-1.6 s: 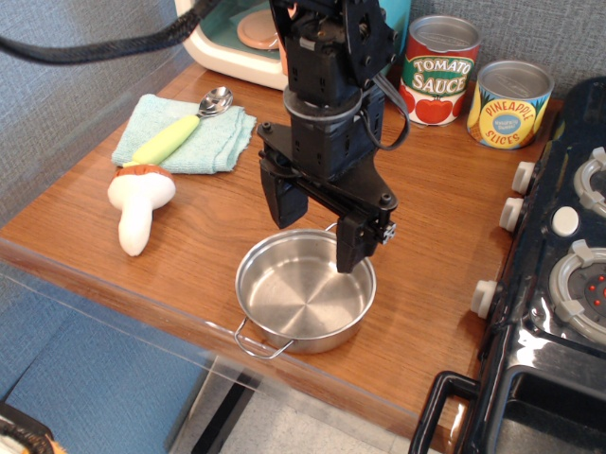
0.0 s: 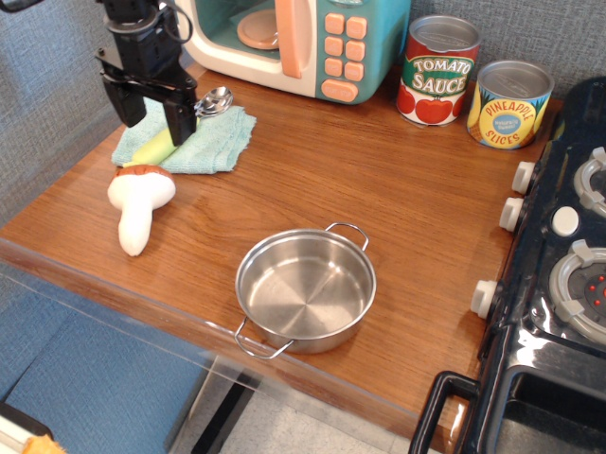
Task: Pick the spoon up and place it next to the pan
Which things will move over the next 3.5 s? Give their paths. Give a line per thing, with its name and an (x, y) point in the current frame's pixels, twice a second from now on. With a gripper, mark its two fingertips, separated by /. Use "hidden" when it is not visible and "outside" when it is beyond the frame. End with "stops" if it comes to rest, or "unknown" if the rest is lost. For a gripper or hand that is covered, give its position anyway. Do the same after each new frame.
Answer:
spoon with green handle: (177, 129) (177, 128) (176, 128) (195, 145) (225, 175) (254, 227) (254, 254) (255, 254)
black robot gripper: (133, 125)/(181, 144) (137, 133)/(175, 148) (141, 141)/(169, 152) (161, 149)/(185, 160) (192, 157)/(216, 170) (211, 229)/(230, 240) (190, 263)/(209, 273) (166, 249)/(192, 262)

